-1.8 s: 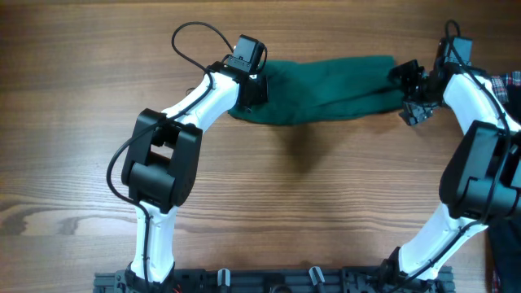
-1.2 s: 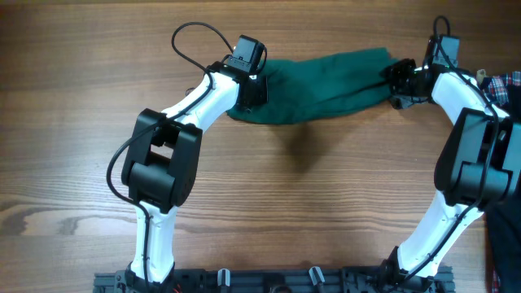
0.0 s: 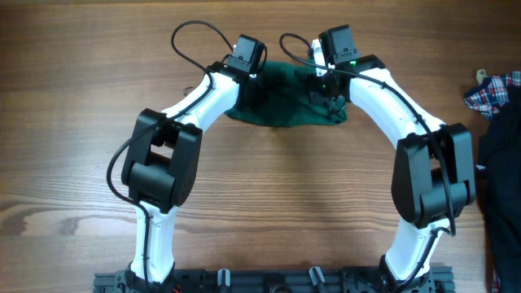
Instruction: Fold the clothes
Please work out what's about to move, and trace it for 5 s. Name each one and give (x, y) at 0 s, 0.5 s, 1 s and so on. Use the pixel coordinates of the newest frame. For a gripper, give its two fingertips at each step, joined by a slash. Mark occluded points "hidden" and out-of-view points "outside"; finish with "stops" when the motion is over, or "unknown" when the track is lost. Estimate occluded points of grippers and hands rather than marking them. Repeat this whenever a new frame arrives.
dark green shorts: (287, 95) (286, 98) (277, 93) (269, 95) stops
robot's left gripper: (253, 92)/(260, 92) (251, 90)/(258, 90) (262, 65)/(271, 64) (212, 61)/(220, 58) (198, 50)/(207, 47) (284, 61)/(294, 62) (258, 91)/(269, 92) (250, 101)/(262, 101) (243, 82)/(259, 81) (255, 77)/(255, 77) (243, 94)/(244, 94)
robot's right gripper: (317, 90)/(318, 90) (326, 89)/(326, 89) (321, 66)/(322, 65) (269, 79)/(270, 78) (238, 95)/(267, 72) (365, 39)/(411, 45) (382, 49)/(426, 59) (378, 59)/(420, 69) stops

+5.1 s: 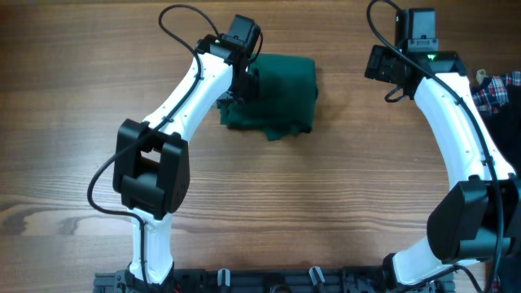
dark green shorts: (269, 94) (269, 94) (269, 94) (269, 94) (270, 94) (271, 94) (276, 94) (250, 82) (224, 75) (227, 82) (227, 82)
robot's left gripper: (242, 96)/(244, 96) (241, 80)/(253, 79) (272, 104)/(281, 105) (251, 103)/(264, 103) (221, 75)/(257, 74) (231, 93)/(264, 96) (250, 102)/(252, 102) (230, 74)/(232, 74) (206, 76)/(208, 75) (188, 102)/(217, 91) (181, 104)/(212, 84)

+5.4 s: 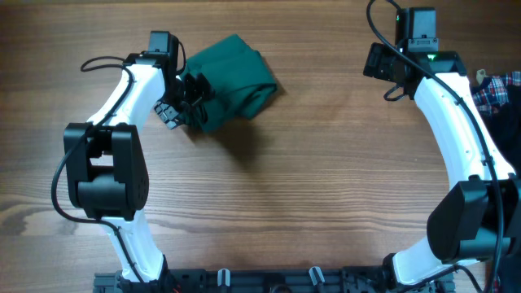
dark green shorts: (227, 82) (227, 82) (225, 82) (230, 66) (154, 32) (33, 45) (5, 73) (2, 92) (21, 75) (98, 66) (99, 69)
robot's left gripper: (185, 120)/(212, 98) (188, 127)/(213, 102) (201, 116)/(206, 111) (207, 76)/(209, 75) (134, 31)/(137, 32) outside outside outside (0, 99)/(4, 100) (96, 80)/(120, 93) (108, 31)/(116, 32)

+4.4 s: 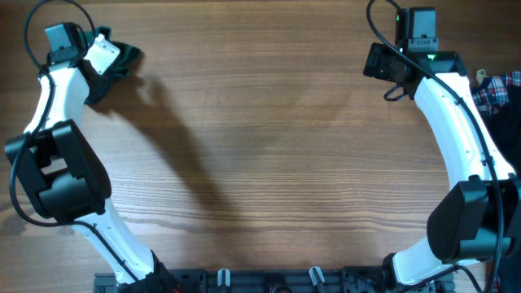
dark green shorts: (98, 65) (99, 68) (100, 72) (101, 75) (99, 77) (97, 84) (96, 95) (96, 100) (96, 100) (90, 99) (79, 98)
robot's left gripper: (89, 80)/(96, 84) (130, 44)/(149, 53) (66, 55)/(66, 55) (107, 96)/(107, 96) (117, 34)/(117, 34) (138, 98)/(138, 98) (86, 138)/(86, 138) (87, 68)/(87, 68) (113, 101)/(113, 101) (79, 102)/(79, 102) (107, 75)/(107, 75)

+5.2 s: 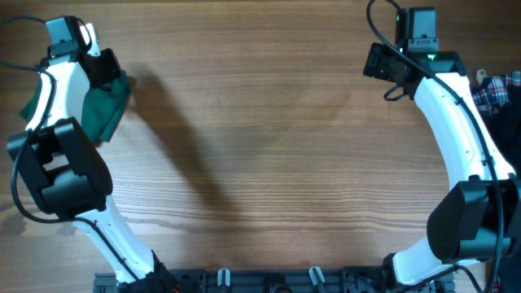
dark green shorts: (77, 98) (71, 100) (47, 109) stops
robot's left gripper: (112, 71)/(112, 71) (105, 82)/(105, 82) (64, 95)/(64, 95) (57, 113)/(57, 113) (53, 144)/(53, 144) (44, 126)/(44, 126) (47, 128)/(47, 128) (50, 74)/(53, 71) (132, 53)/(166, 36) stops

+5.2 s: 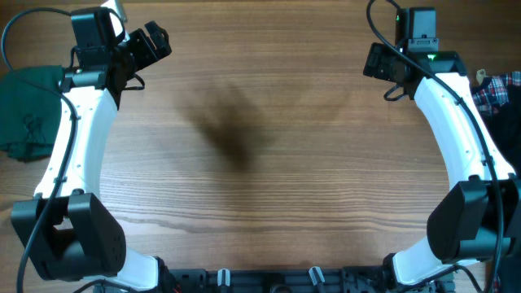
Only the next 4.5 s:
robot's left gripper: (132, 53)/(166, 36) (132, 53)/(166, 36) (132, 53)/(166, 36) (132, 53)/(166, 36) (132, 53)/(166, 36) (132, 53)/(166, 36) (132, 53)/(166, 36) (132, 53)/(166, 36) (133, 115)/(168, 101) (139, 154)/(174, 145)
robot's right gripper: (376, 61)/(417, 70) (379, 65)/(423, 68) (378, 49)/(428, 52) (455, 170)/(512, 177) (387, 137)/(426, 140) (379, 143)/(424, 141) (372, 148)/(415, 148) stops

